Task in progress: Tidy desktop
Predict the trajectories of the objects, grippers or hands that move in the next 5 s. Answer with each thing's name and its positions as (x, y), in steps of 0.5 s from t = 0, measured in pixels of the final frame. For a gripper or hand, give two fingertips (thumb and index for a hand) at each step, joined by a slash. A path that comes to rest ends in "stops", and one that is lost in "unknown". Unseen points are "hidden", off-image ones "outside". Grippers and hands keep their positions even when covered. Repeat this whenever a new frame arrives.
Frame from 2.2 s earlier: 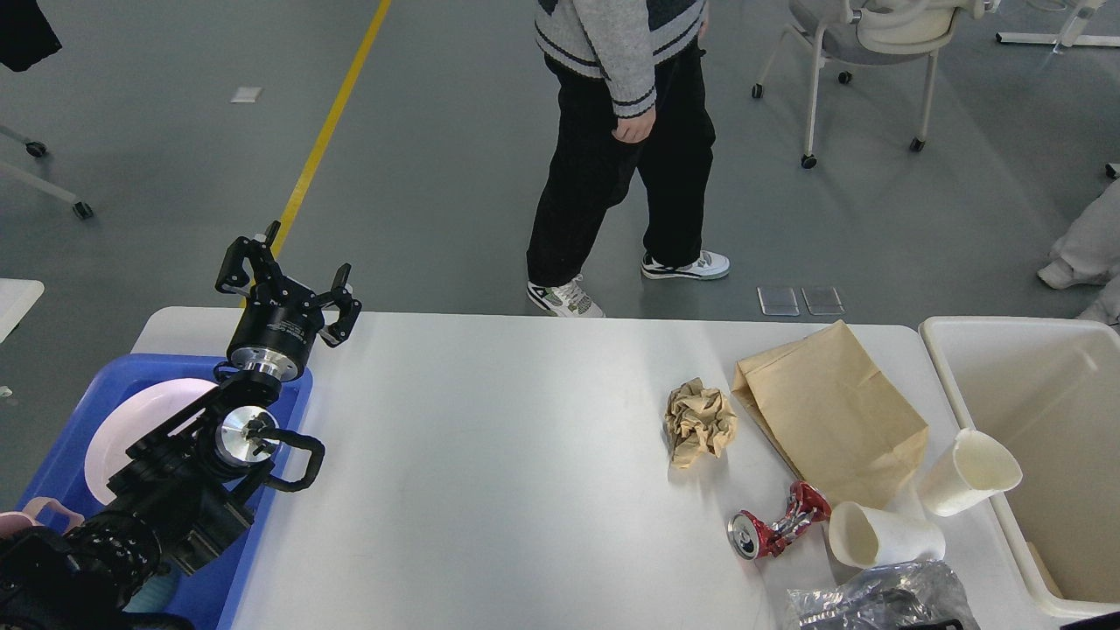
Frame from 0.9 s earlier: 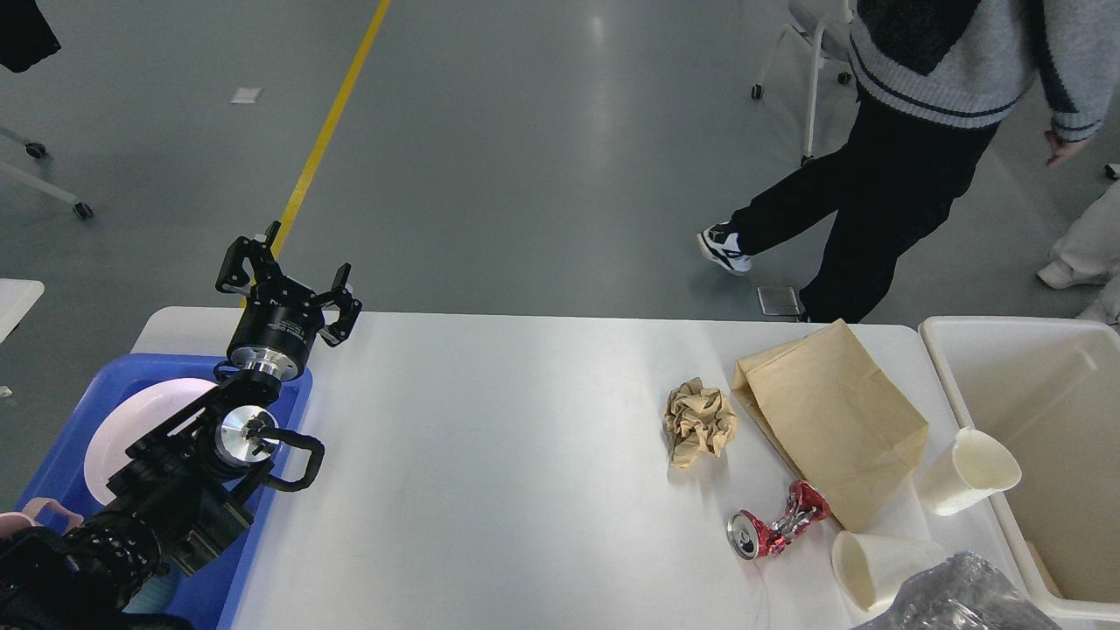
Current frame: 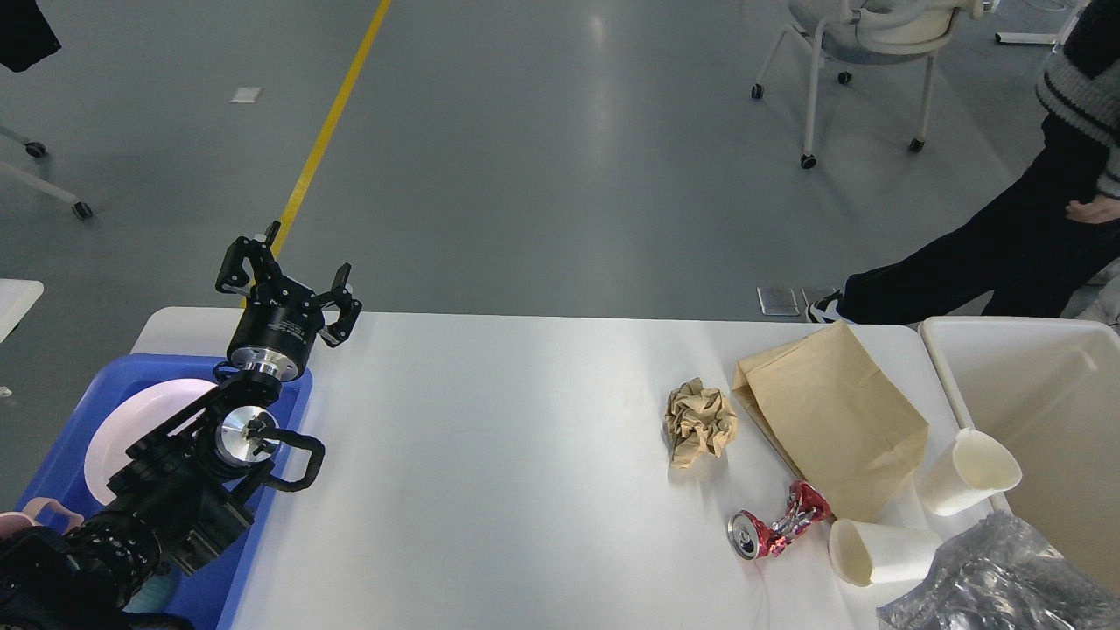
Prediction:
crumpled foil tray: (1001, 585) (967, 412) (871, 325) (877, 331) (804, 363) (1048, 358) (1108, 406) (1058, 511) (1047, 532) stops
white paper cup: (884, 553) (898, 588) (891, 571) (894, 588) stops
robot's right gripper: outside (991, 437)/(991, 437) (919, 358)/(919, 358) (935, 363)/(935, 363) (849, 385)/(849, 385) outside outside outside (1085, 263)/outside (811, 290)/(885, 331) (887, 332)/(960, 367)

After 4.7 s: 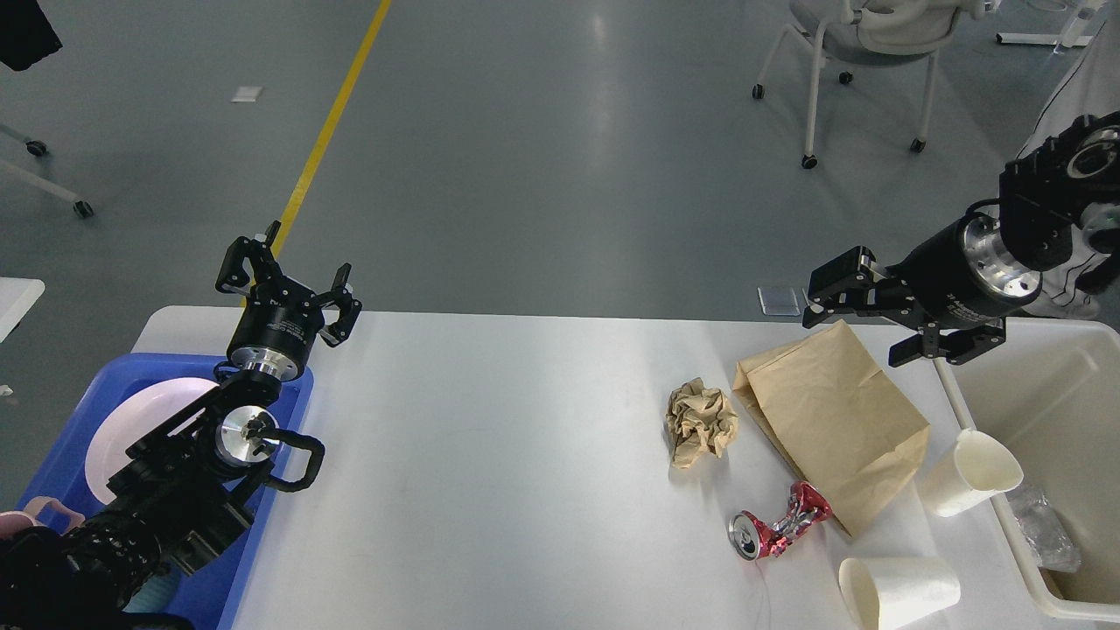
brown paper bag: (833, 420) (833, 420) (833, 420) (833, 420) (834, 421) (841, 410) (871, 384) (918, 354) (964, 324) (1037, 365) (1032, 424)
white paper cup: (969, 472) (969, 472) (969, 473) (969, 474) (974, 484) (981, 492) stops
passer-by's hand: outside outside outside outside outside outside outside outside (714, 108)/(728, 121) (651, 97)/(667, 108) (569, 76)/(588, 85)
robot's right gripper: (801, 312)/(878, 347) (896, 346)/(967, 377) (858, 349)/(925, 364) (848, 367)/(913, 376) (881, 405)/(882, 405) (885, 398)/(885, 398) (918, 360)/(918, 360) (877, 300)/(877, 300) (971, 306)/(971, 306) outside outside

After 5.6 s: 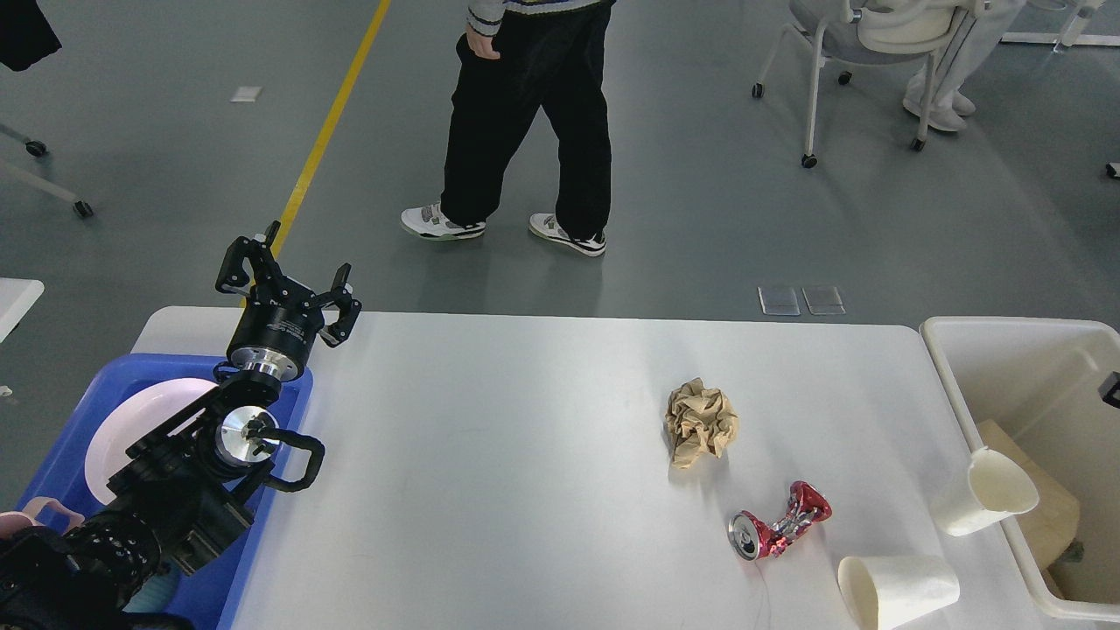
white paper cup: (982, 492) (982, 492) (982, 492) (982, 492) (982, 492) (985, 493) (972, 455) (885, 355) (902, 320) (1095, 388) (1074, 491)
passer-by's hand: (474, 51)/(495, 58) (369, 38)/(388, 46) (321, 43)/(341, 50) (243, 48)/(265, 53) (112, 43)/(136, 47) (11, 38)/(35, 42) outside outside outside outside outside
robot's right gripper: outside (1030, 245)/(1097, 293) (794, 349)/(871, 385) (967, 428)/(1047, 471) (1009, 475)/(1080, 529) (1019, 518)/(1019, 518) (1009, 502)/(1009, 502) (884, 301)/(884, 301) (911, 329)/(911, 329) outside (1105, 421)/outside

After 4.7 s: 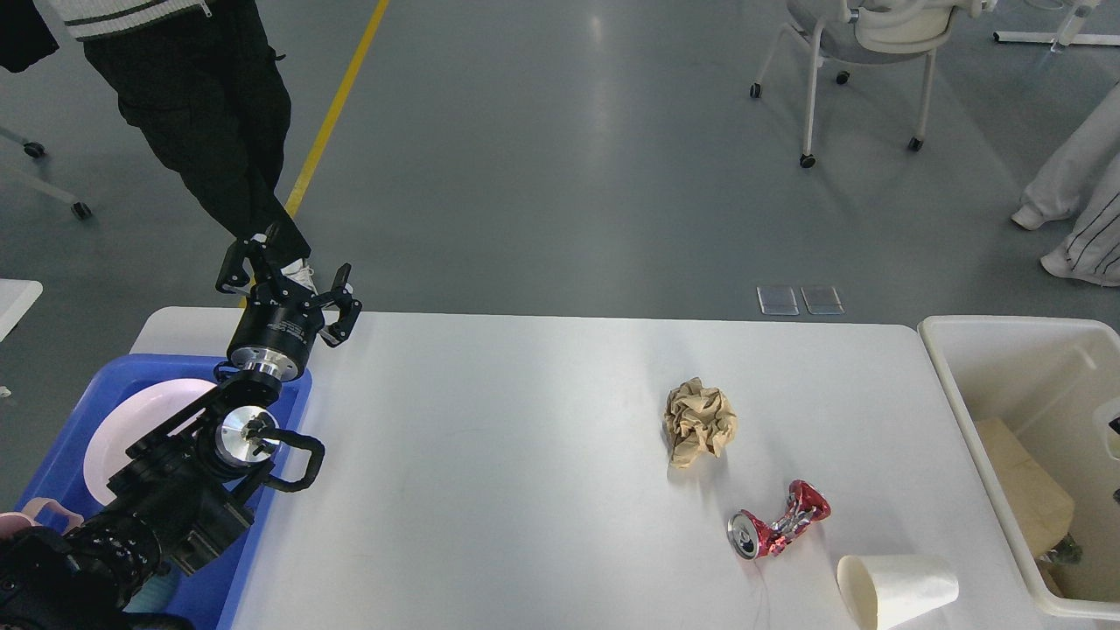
white paper cup: (896, 590) (896, 590) (896, 590) (896, 590) (896, 590) (896, 590) (896, 590) (896, 590) (896, 590) (893, 588) (912, 427)
white paper cup: (1117, 429) (1044, 536) (1031, 528) (1022, 522) (1022, 522) (1022, 522) hidden (1022, 522) stops
robot's right gripper: outside (1103, 419)/outside (993, 342)/(1036, 403) (830, 394)/(902, 434) (823, 455)/(889, 501) (795, 463)/(855, 518) (891, 453)/(941, 526) (947, 524)/(1004, 596) (910, 541)/(952, 607) (913, 572)/(913, 572) (946, 413)/(946, 413)

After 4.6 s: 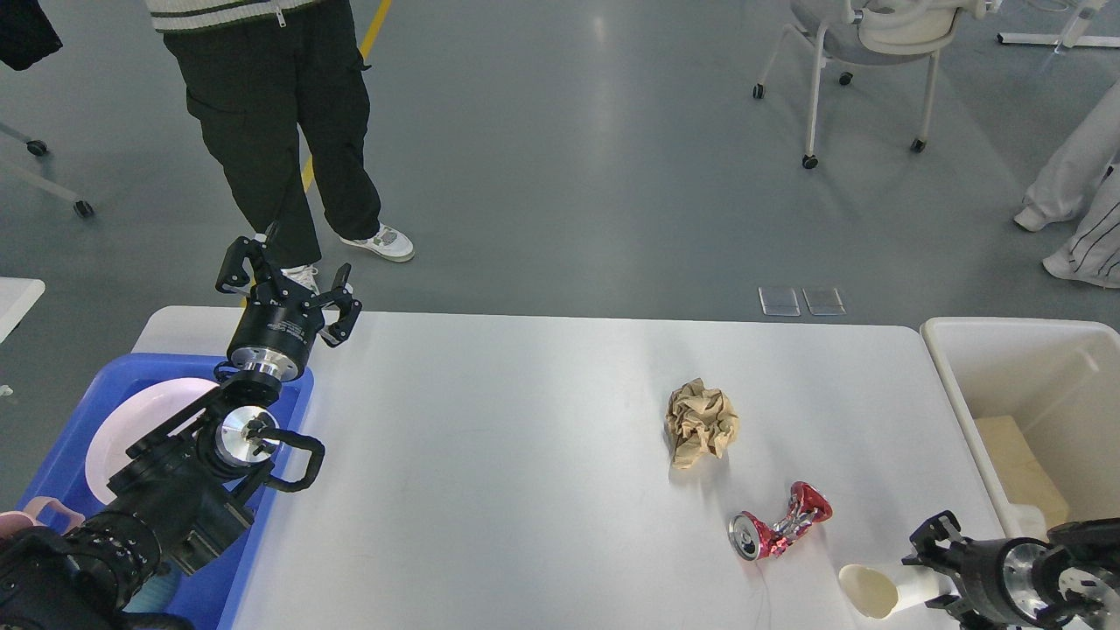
white paper cup: (893, 588) (915, 397) (802, 383) (1013, 388) (1077, 463) (1032, 509) (1007, 495) (1003, 492) (1003, 492) hidden hidden
robot's right gripper: (919, 573)/(919, 573) (929, 371)/(929, 371) (785, 335)/(785, 335) (1046, 356)/(1046, 356) (1101, 416)/outside (1032, 403)/(1089, 463) (830, 372)/(898, 419) (817, 443)/(886, 489) (738, 496)/(791, 554) (717, 504)/(766, 559) (732, 499)/(768, 542)

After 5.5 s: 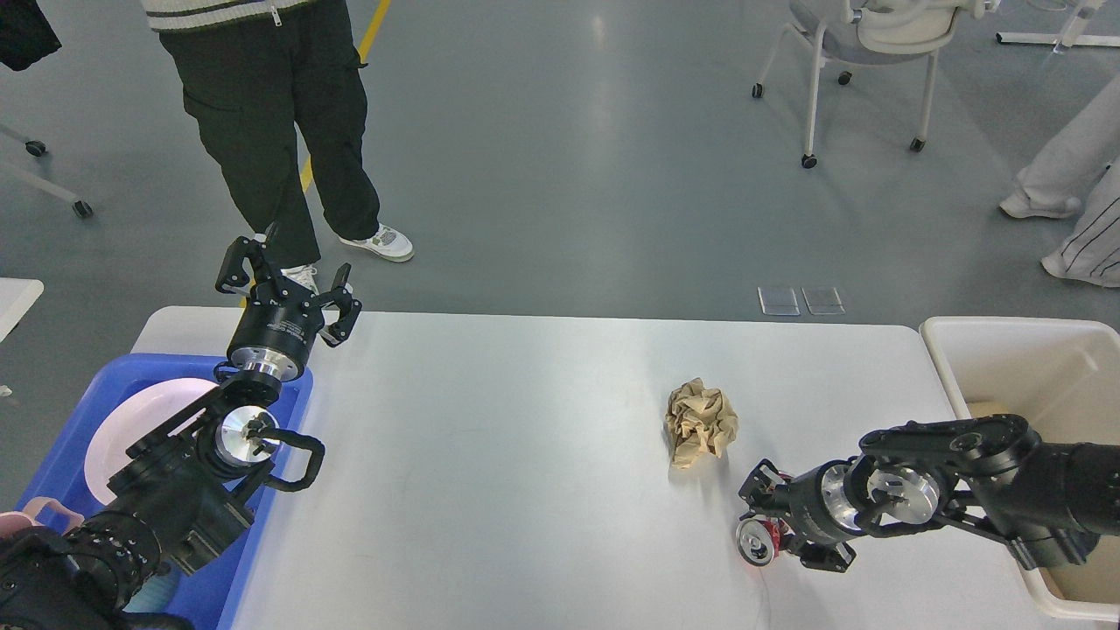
crushed red can: (777, 523) (772, 433) (826, 435) stops
robot's right gripper: (754, 522)/(754, 522) (835, 412)/(835, 412) (761, 349)/(761, 349) (764, 350)/(764, 350) (826, 378)/(826, 378) (865, 402)/(865, 402) (851, 393)/(916, 436) (816, 419)/(873, 464) (811, 425)/(863, 472) (812, 435)/(843, 464) (820, 449)/(820, 449)

